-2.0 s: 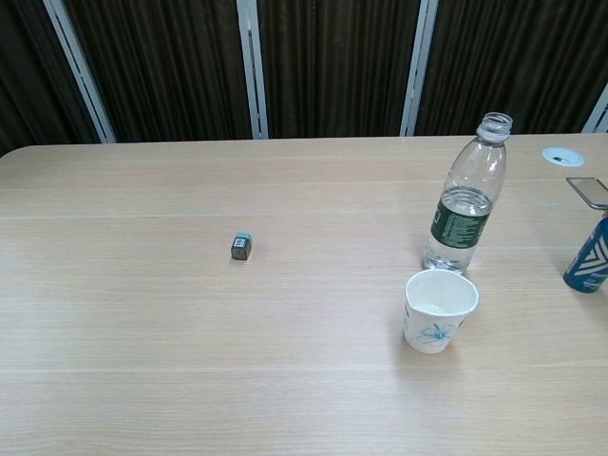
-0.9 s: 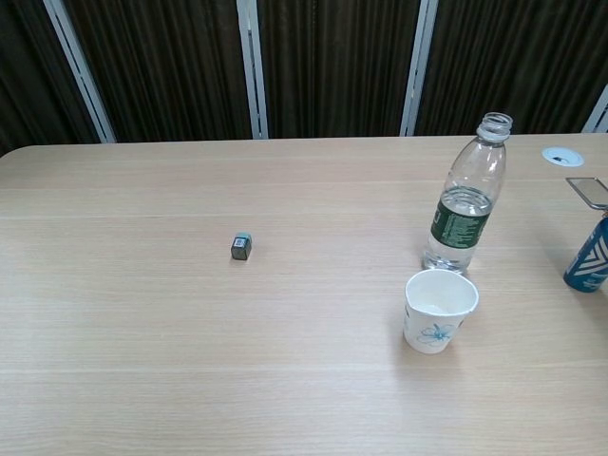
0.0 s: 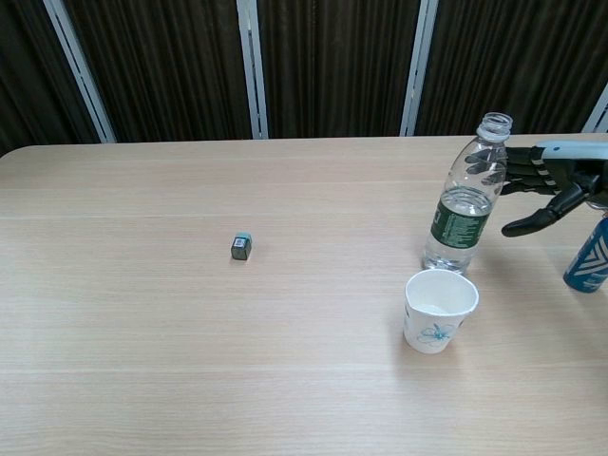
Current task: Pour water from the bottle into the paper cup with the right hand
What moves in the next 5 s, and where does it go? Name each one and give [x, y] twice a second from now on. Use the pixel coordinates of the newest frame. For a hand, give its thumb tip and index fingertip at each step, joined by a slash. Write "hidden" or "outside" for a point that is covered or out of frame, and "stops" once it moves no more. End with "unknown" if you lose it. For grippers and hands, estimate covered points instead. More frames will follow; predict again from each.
clear water bottle with green label: [465, 199] [465, 199] [464, 198] [464, 196] [465, 189] [486, 161] [559, 139] [590, 187] [578, 210] [558, 207] [543, 205]
blue can with white stripes: [593, 255] [593, 255] [593, 255] [593, 255] [593, 255] [593, 255] [593, 255] [595, 257] [600, 263] stops
right robot hand: [503, 231]/[465, 158] [465, 226]/[444, 162] [446, 228]/[428, 165] [442, 228]/[430, 174] [443, 222]/[438, 183] [456, 196]/[458, 154] [530, 190]/[527, 132] [573, 233]/[563, 168] [560, 255]/[547, 183] [540, 253]/[530, 177] [531, 247]/[517, 176]

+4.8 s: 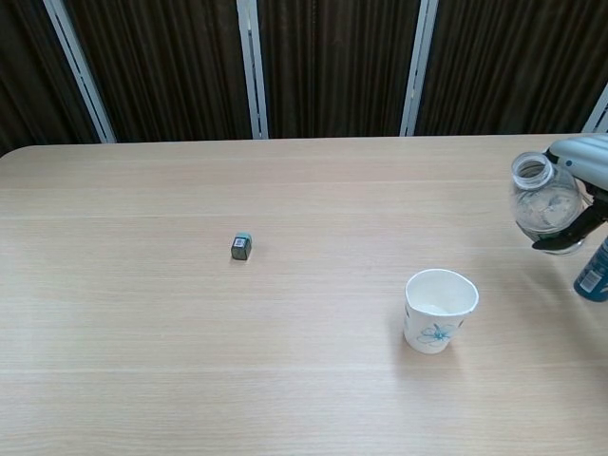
clear water bottle with green label: [548, 202] [535, 208] [522, 216] [512, 221] [506, 221] [502, 219] [502, 216] [503, 213] [502, 211] [491, 204] [478, 193]
right robot hand: [533, 246]/[524, 173] [527, 248]/[507, 180] [520, 252]/[492, 189] [515, 254]/[483, 196] [514, 252]/[477, 196] [515, 247]/[473, 194] [517, 241]/[472, 191] [519, 237]/[474, 188] [517, 236]/[474, 185] [493, 237]/[468, 179] [459, 234]/[456, 174]

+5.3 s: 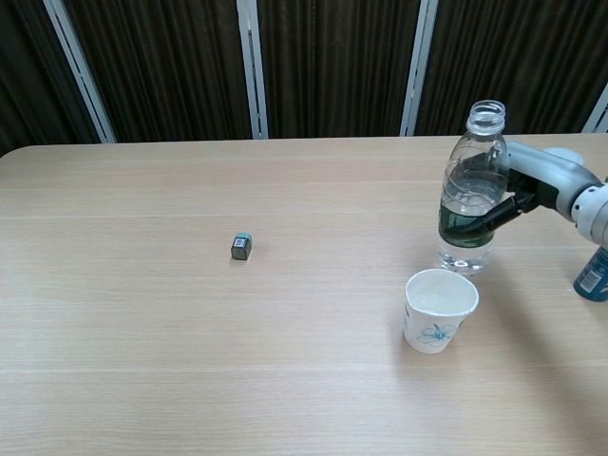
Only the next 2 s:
clear water bottle with green label: [473, 193] [465, 193] [464, 199] [469, 204] [472, 205]
right robot hand: [447, 231]/[447, 179] [435, 228]/[441, 182] [438, 234]/[436, 179] [453, 234]/[447, 146] [481, 221]/[466, 124]

